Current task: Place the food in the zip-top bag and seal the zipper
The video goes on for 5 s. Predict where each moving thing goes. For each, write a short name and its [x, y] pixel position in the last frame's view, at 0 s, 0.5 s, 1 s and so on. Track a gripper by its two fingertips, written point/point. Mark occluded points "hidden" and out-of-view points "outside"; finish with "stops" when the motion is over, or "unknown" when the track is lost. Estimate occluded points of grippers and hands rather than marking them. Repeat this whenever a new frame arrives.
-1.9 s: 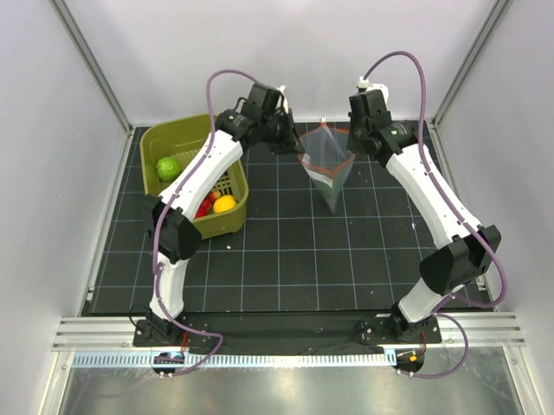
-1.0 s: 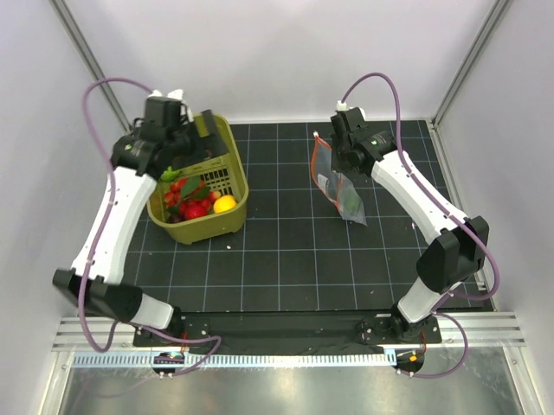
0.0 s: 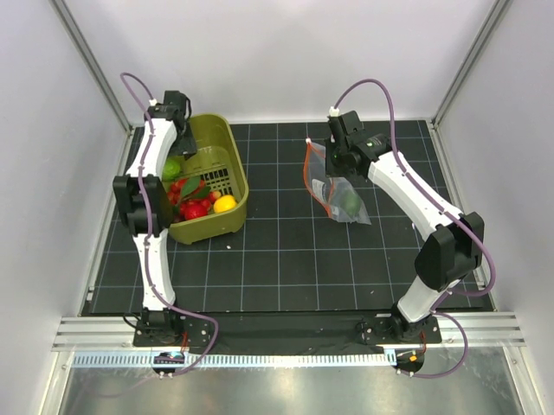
clear zip-top bag with orange zipper: [334, 185] [335, 186] [335, 186] [335, 185] [333, 182] [331, 180] [324, 177] stops
bumpy light green fruit: [168, 169] [167, 170] [167, 169] [166, 168] [181, 157] [210, 134] [264, 125] [306, 139] [311, 161] [316, 175] [326, 182]
dark green avocado: [351, 203] [353, 203] [354, 202] [353, 201] [350, 200] [347, 199] [333, 200] [329, 202] [332, 201] stops
robot's left gripper: [156, 164]/[184, 158] [160, 179]/[181, 176] [153, 172]/[180, 169] [152, 169]/[179, 166] [161, 164]/[181, 161] [196, 137]/[216, 129] [269, 130]/[284, 120] [300, 142]/[312, 131] [300, 174]/[315, 165] [298, 168]/[323, 162] [252, 160]/[281, 154]
robot's right gripper: [329, 173]/[329, 173] [329, 175]/[329, 175] [328, 175]/[328, 175] [328, 173]/[328, 173] [328, 171]/[328, 171] [327, 169]/[327, 169] [324, 159]/[324, 159] stops

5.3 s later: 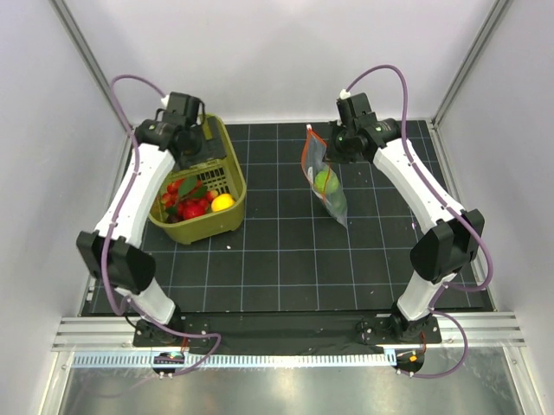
clear zip-top bag with orange zipper: [325, 175] [325, 175] [324, 176] [324, 176] [323, 174] [314, 173] [315, 177] [319, 173] [313, 176] [313, 179] [307, 188]
bumpy light green fruit: [326, 182] [326, 182] [322, 183] [322, 183] [322, 179] [314, 175] [315, 175] [322, 179] [319, 180] [320, 185] [322, 190]
red lychee bunch with leaves: [189, 195] [189, 195] [189, 195] [195, 172] [225, 122] [282, 103] [315, 125] [311, 161] [307, 163] [308, 169] [302, 183]
dark green avocado: [335, 202] [335, 202] [335, 201] [335, 201] [332, 200] [318, 200] [315, 201] [329, 200] [323, 202] [322, 203] [327, 202]
robot's left gripper: [191, 166]/[222, 157] [166, 200]/[196, 192] [173, 215]/[186, 212] [189, 182]/[190, 181] [221, 145]/[222, 145] [285, 123]/[285, 123] [308, 155]/[308, 155] [299, 185]/[299, 185] [286, 183]/[287, 183] [296, 181]/[297, 181] [293, 170]/[300, 170]
robot's right gripper: [327, 160]/[327, 160] [327, 160]/[327, 160] [324, 163]/[324, 163] [324, 163]/[324, 163] [321, 157]/[321, 157] [316, 154]/[316, 154] [323, 152]/[323, 152] [325, 150]/[325, 150] [328, 154]/[328, 154] [312, 161]/[312, 161] [306, 162]/[306, 162]

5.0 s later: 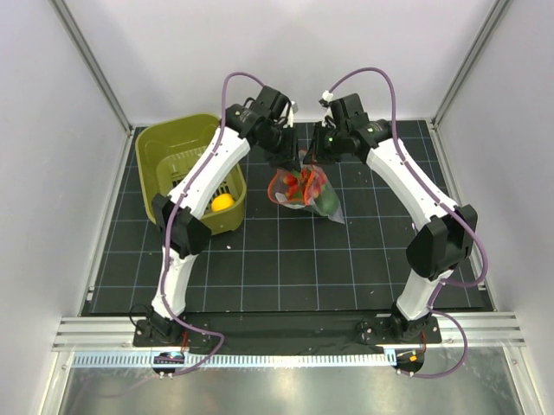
clear zip-top bag with orange zipper: [307, 188] [308, 185] [310, 185] [312, 179] [321, 170] [351, 177] [349, 188] stops
bumpy light green fruit: [322, 190] [320, 190] [323, 190] [322, 189] [324, 186] [363, 173] [360, 180] stops
red lychee bunch with leaves: [302, 183] [307, 178] [309, 178] [312, 174] [318, 175] [351, 177] [347, 189] stops
red apple: hidden [194, 213] [194, 213] [194, 213] [194, 213] [194, 213] [197, 208] [204, 199] [223, 175] [239, 180] [242, 195]
yellow lemon: [222, 203] [222, 203] [222, 203] [222, 203] [222, 203] [222, 203] [224, 194] [225, 178] [188, 143] [188, 134] [220, 141]
dark green avocado: [327, 202] [325, 205] [327, 205] [323, 205] [318, 201] [376, 191] [374, 200] stops
dark purple fruit: hidden hidden hidden hidden hidden hidden [178, 215] [187, 208] [199, 193] [206, 198] hidden
olive green plastic basket: [191, 177] [191, 177] [191, 177] [191, 177] [191, 177] [191, 177] [191, 172] [191, 163] [192, 153] [198, 151] [207, 169]
robot's left gripper: [293, 170]/[300, 170] [270, 183]/[291, 182] [263, 182]/[283, 176] [285, 174]/[285, 174] [295, 154]/[296, 154] [245, 158]/[272, 150] [133, 178]/[161, 158] [148, 190]/[155, 185] [150, 162]/[152, 161] [162, 169]/[164, 168] [154, 182]/[174, 167]
robot's right gripper: [306, 162]/[306, 162] [314, 158]/[314, 158] [315, 159]/[315, 159] [322, 156]/[322, 156] [345, 146]/[345, 146] [349, 161]/[349, 161] [344, 167]/[344, 167] [340, 166]/[340, 166] stops

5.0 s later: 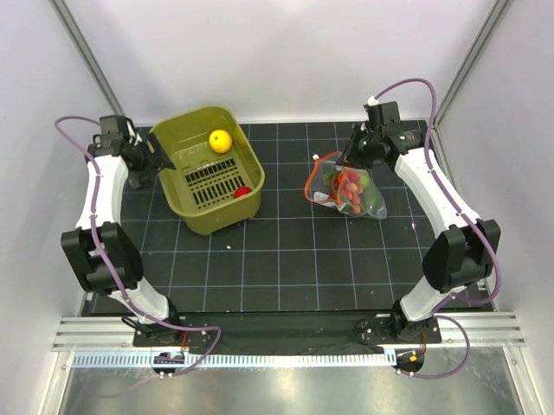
clear zip-top bag with orange zipper: [345, 188] [345, 188] [344, 188] [344, 188] [344, 188] [337, 186] [330, 184] [320, 182] stops
bumpy light green fruit: [358, 180] [358, 180] [357, 181] [357, 181] [357, 181] [351, 182] [344, 183] [332, 182] [335, 181] stops
red lychee bunch with leaves: [345, 189] [344, 189] [344, 190] [344, 190] [344, 190] [337, 189] [329, 187] [320, 186] [322, 186] stops
red apple: [242, 195] [242, 195] [241, 195] [241, 195] [244, 185] [268, 170] [294, 154] [316, 169] [309, 178] [309, 181] [308, 183]
dark green avocado: [370, 201] [370, 201] [369, 201] [369, 201] [369, 201] [360, 203] [350, 204] [338, 203] [340, 203] [344, 203] [344, 203]
robot's left gripper: [154, 182]/[174, 167] [186, 149]/[214, 143] [219, 184]/[246, 182] [225, 206]/[251, 204] [237, 186]/[252, 184] [233, 166]/[249, 165] [274, 139]/[287, 136] [311, 167]/[323, 165] [296, 170]/[318, 168] [241, 140]/[264, 132] [203, 145]/[228, 132]
robot's right gripper: [339, 163]/[339, 163] [338, 164]/[338, 164] [337, 165]/[337, 165] [336, 165]/[336, 165] [336, 165]/[336, 165] [336, 165]/[336, 165] [331, 157]/[331, 157] [325, 151]/[325, 151] stops

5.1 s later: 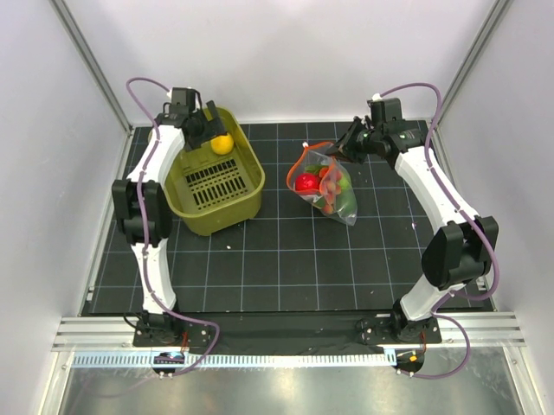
clear zip-top bag with orange zipper: [325, 182] [326, 183] [327, 183] [326, 183] [323, 183] [321, 183] [321, 182] [321, 180] [321, 175] [318, 174] [305, 179]
bumpy light green fruit: [338, 182] [340, 182] [341, 182] [340, 182] [338, 182] [336, 182] [334, 181] [334, 180] [333, 177] [329, 178] [312, 187]
red lychee bunch with leaves: [326, 186] [327, 187] [328, 188] [327, 188] [325, 188] [323, 188] [322, 187] [321, 186] [320, 182] [315, 183] [296, 189]
yellow lemon: [222, 143] [219, 142] [221, 139] [262, 130] [292, 148] [315, 162] [316, 165] [319, 166] [326, 162] [325, 162] [316, 167]
dark green avocado: [345, 203] [346, 203] [347, 203] [346, 203] [343, 204] [340, 205] [340, 203] [338, 203] [336, 201] [329, 201] [302, 210]
robot's left gripper: [201, 146]/[225, 134] [211, 153]/[230, 143] [211, 154]/[230, 145] [280, 144]/[296, 143] [302, 169]/[317, 169] [298, 162]/[321, 164] [273, 160]/[295, 161] [291, 174]/[291, 174] [293, 163]/[293, 163] [295, 160]/[295, 159] [308, 154]/[308, 154]
robot's right gripper: [329, 153]/[329, 153] [329, 154]/[329, 154] [330, 155]/[330, 155] [328, 154]/[328, 154] [327, 152]/[327, 152] [326, 151]/[326, 151] [327, 151]/[327, 151] [330, 149]/[330, 149] [333, 155]/[333, 155] [331, 157]/[331, 157] [309, 160]/[309, 160]

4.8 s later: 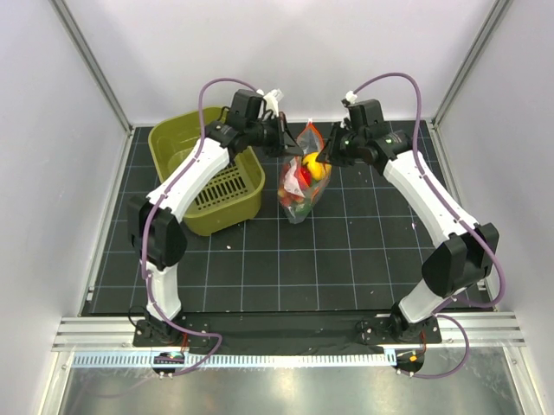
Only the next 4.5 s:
clear zip-top bag with orange zipper: [304, 176] [304, 184] [299, 191] [298, 191] [295, 190] [298, 190] [301, 190] [303, 196] [305, 206] [306, 213]
bumpy light green fruit: [310, 185] [312, 191] [306, 198] [305, 198] [303, 197] [306, 197] [311, 196] [313, 203] [315, 213] [316, 219]
red lychee bunch with leaves: [295, 187] [296, 194] [290, 200] [289, 199] [287, 199] [288, 198] [290, 199] [293, 205] [297, 215] [299, 221]
red apple: [299, 178] [302, 187] [297, 195] [294, 194] [290, 194] [289, 194] [291, 196] [291, 204] [292, 220] [293, 230]
yellow lemon: [316, 166] [316, 169] [314, 176] [313, 175] [309, 175] [312, 176] [316, 177] [319, 185] [320, 194] [320, 199]
dark green avocado: [299, 207] [302, 214] [293, 219] [292, 219] [291, 219] [292, 219] [294, 219] [296, 225] [298, 236] [299, 243]
robot's left gripper: [303, 153]/[303, 153] [308, 159]/[308, 159] [307, 166]/[308, 166] [304, 167]/[305, 166] [296, 170]/[311, 162] [303, 167]/[307, 164] [308, 169]/[308, 169] [310, 183]/[310, 183] [307, 189]/[307, 189] [306, 194]/[306, 194]
robot's right gripper: [318, 160]/[318, 160] [307, 165]/[307, 165] [304, 175]/[310, 176] [300, 163]/[310, 168] [296, 165]/[305, 170] [292, 163]/[300, 168] [331, 147]/[338, 152] [330, 161]/[338, 162] [328, 156]/[333, 153] [327, 158]/[327, 156]

